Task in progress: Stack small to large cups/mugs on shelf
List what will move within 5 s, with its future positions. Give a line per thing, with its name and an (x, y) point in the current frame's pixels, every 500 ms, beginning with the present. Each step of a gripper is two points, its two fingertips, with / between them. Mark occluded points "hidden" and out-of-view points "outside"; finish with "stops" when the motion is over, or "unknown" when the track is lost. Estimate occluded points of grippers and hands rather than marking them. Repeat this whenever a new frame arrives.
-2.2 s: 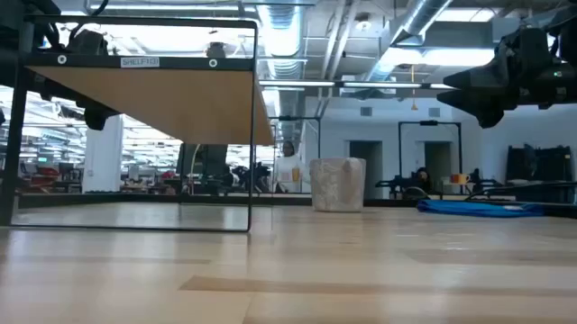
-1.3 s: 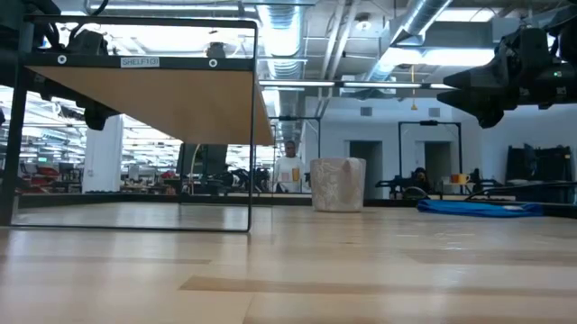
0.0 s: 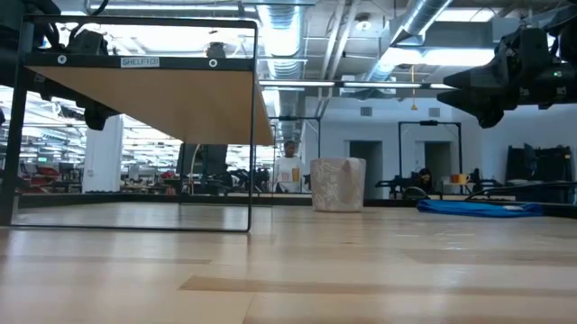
robot's left gripper: (154, 103)/(155, 99) (154, 103)/(155, 99) (154, 103)/(155, 99) (154, 103)/(155, 99) (153, 106)/(156, 96) (154, 103)/(156, 94) (155, 102)/(156, 93) (156, 95)/(156, 84) (136, 21)/(124, 4) (131, 6)/outside outside

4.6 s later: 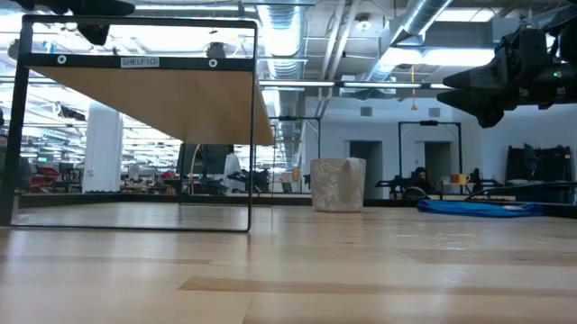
robot's left gripper: (134, 9)/outside outside outside (130, 1)/outside (129, 4)/outside (129, 4)/outside (132, 7)/outside (130, 14)/outside (132, 20)/outside stops
robot's right gripper: (443, 83)/(437, 98) (442, 84)/(437, 99) (447, 54)/(439, 74) outside/(448, 22) outside outside outside outside outside outside outside

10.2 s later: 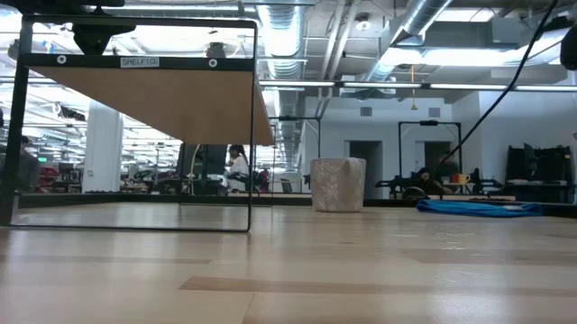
yellow mug: hidden (575, 164) (574, 167) (571, 176) (573, 174) (571, 176) (552, 156) (506, 122) (423, 75) (365, 69) (307, 64)
robot's right gripper: outside outside outside outside outside outside outside (568, 84)/outside (454, 42)/(464, 45) (391, 63)/(398, 64) (331, 63)/(336, 67)

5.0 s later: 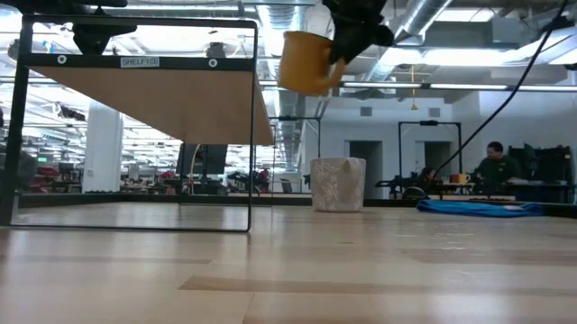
yellow mug: (307, 64) (297, 60) (278, 68) (260, 77) (249, 83) (244, 84) (243, 83) (241, 83) (239, 92) (237, 96) (236, 98)
robot's right gripper: (331, 63)/(336, 67) (324, 63)/(326, 66) (304, 54)/(306, 58) (284, 75)/(287, 78) (275, 86)/(276, 88) (278, 86)/(278, 89) (273, 83)/(272, 85) (273, 85)/(273, 88) (272, 95)/(272, 97) (269, 101)/(269, 103) (269, 102)/(269, 104)

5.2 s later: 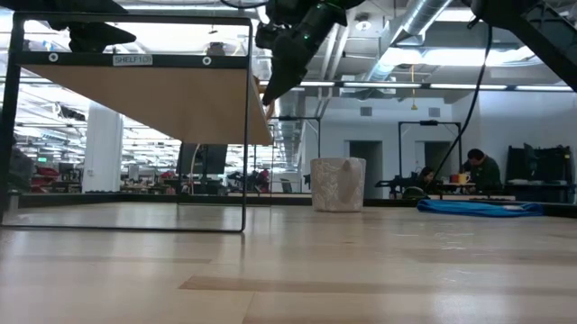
robot's right gripper: (265, 101)/(265, 103) (265, 102)/(266, 103) (264, 101)/(265, 103) (264, 101)/(265, 103) (264, 102)/(266, 103) (266, 93)/(268, 94) (308, 112)/(307, 110) (340, 59)/(339, 63) outside/(353, 3) outside (346, 51)/(360, 62)

